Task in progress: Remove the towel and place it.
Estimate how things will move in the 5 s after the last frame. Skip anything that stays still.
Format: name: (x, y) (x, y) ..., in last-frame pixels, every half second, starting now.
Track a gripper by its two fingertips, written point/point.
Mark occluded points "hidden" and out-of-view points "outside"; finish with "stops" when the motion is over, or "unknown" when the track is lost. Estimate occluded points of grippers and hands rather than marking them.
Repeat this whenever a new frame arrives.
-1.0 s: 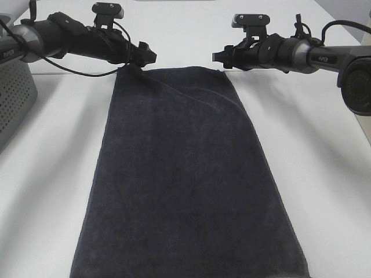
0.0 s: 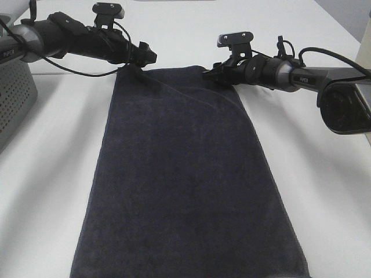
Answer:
right gripper: (203, 73)/(209, 78) (209, 71)/(215, 77) (217, 63)/(226, 70) (221, 61)/(237, 63) outside outside outside outside outside outside outside

